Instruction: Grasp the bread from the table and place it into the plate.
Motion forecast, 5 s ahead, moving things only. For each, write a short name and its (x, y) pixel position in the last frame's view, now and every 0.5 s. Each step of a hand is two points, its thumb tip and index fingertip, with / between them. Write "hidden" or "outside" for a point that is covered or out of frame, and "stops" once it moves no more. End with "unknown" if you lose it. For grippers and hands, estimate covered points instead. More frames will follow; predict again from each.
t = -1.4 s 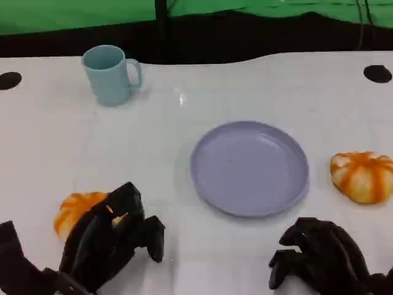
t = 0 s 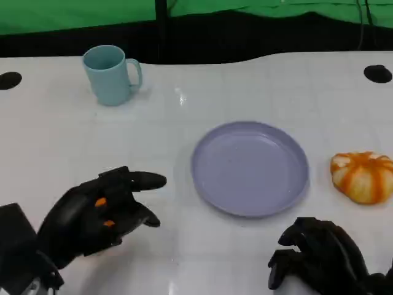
orange striped bread roll: (91, 221) (91, 221) (91, 221) (91, 221) (98, 210) (111, 200) (132, 181) (165, 159) (202, 145) (230, 150) (248, 165)
left robot hand: (157, 224)/(164, 181) (122, 243)/(139, 175) (92, 252)/(115, 176) (91, 243)/(108, 194) (96, 230)/(112, 186) (109, 225)/(121, 178) (125, 208)/(138, 162) (155, 187)/(171, 143) (191, 174)/(207, 130) (214, 177)/(235, 133) (227, 181)/(253, 133)

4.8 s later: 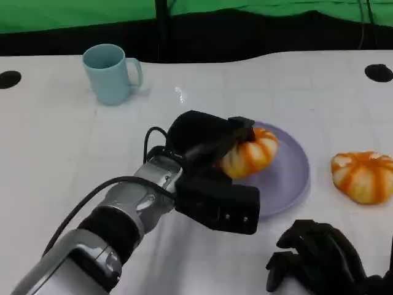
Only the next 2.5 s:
orange striped bread roll: (247, 154) (249, 182) stops
left robot hand: (228, 179)/(252, 135) (226, 184)/(254, 131) (219, 179)/(255, 124) (223, 191)/(235, 140) (194, 228)/(191, 183) (177, 250)/(165, 209)

